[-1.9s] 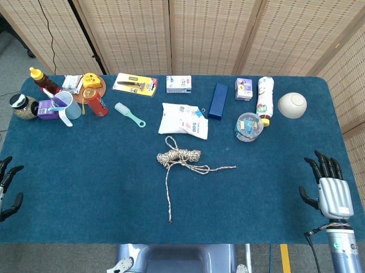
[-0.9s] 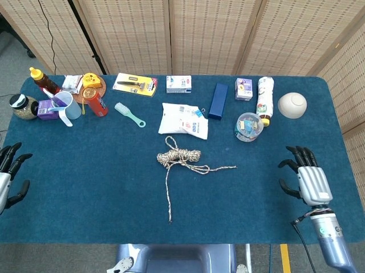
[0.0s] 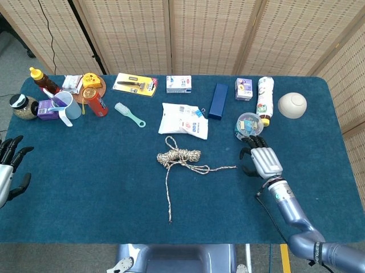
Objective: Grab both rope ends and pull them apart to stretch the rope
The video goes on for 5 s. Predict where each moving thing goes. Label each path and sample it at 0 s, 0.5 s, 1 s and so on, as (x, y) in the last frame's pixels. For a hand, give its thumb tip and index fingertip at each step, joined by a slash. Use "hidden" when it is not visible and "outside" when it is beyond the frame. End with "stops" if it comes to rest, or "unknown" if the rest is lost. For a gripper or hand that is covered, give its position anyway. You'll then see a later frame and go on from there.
left robot hand: (29, 174)/(34, 148) (29, 172)/(34, 146) (27, 172)/(32, 146) (24, 173)/(29, 147) (23, 173)/(28, 148) (23, 174)/(28, 148) (22, 174)/(27, 148) (22, 175)/(27, 149) (21, 175)/(25, 149) (20, 175)/(24, 149) (27, 176)/(32, 151)
right robot hand: (243, 166)/(241, 158) (239, 166)/(238, 159) (238, 168)/(236, 162) (236, 169)/(235, 163) (236, 169)/(234, 163) (235, 168)/(233, 164) stops

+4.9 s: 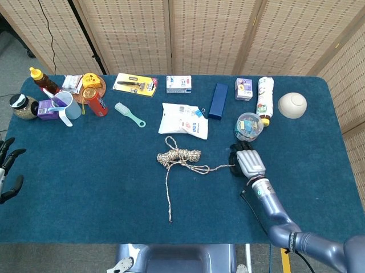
left robot hand: (21, 176)/(26, 150) (49, 176)/(59, 152) (94, 178)/(106, 164) (133, 184)/(144, 176) (149, 190)/(158, 183) (157, 194)/(164, 188) (163, 196)/(170, 191) (166, 197)/(171, 193) (167, 196)/(171, 193) stops
right robot hand: (232, 167)/(231, 164) (235, 167)/(234, 163) (235, 167)/(234, 164) (236, 168)/(236, 164) (238, 168)/(238, 164) (241, 168)/(240, 164) (243, 167)/(243, 164) stops

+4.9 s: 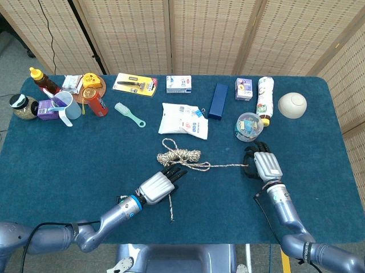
bundled beige speckled rope: (184, 161) (184, 161) (182, 159) (179, 159) (176, 158) (170, 158) (161, 159) (153, 155) (155, 158) (157, 159) (159, 159)
left robot hand: (168, 195)/(171, 193) (166, 192)/(169, 191) (153, 180)/(156, 178) (122, 167)/(125, 163) (93, 157)/(96, 154) (56, 148)/(59, 144) (33, 144)/(35, 140) (21, 141)/(24, 138) (70, 143)/(72, 140) (102, 151)/(106, 142) (95, 158)/(102, 125)
right robot hand: (245, 167)/(245, 164) (245, 167)/(245, 163) (246, 165)/(246, 162) (252, 163)/(252, 160) (261, 160)/(261, 157) (275, 158)/(275, 154) (287, 156)/(287, 152) (299, 152)/(299, 149) (265, 155)/(265, 151) (235, 158)/(234, 148) (242, 162)/(238, 130)

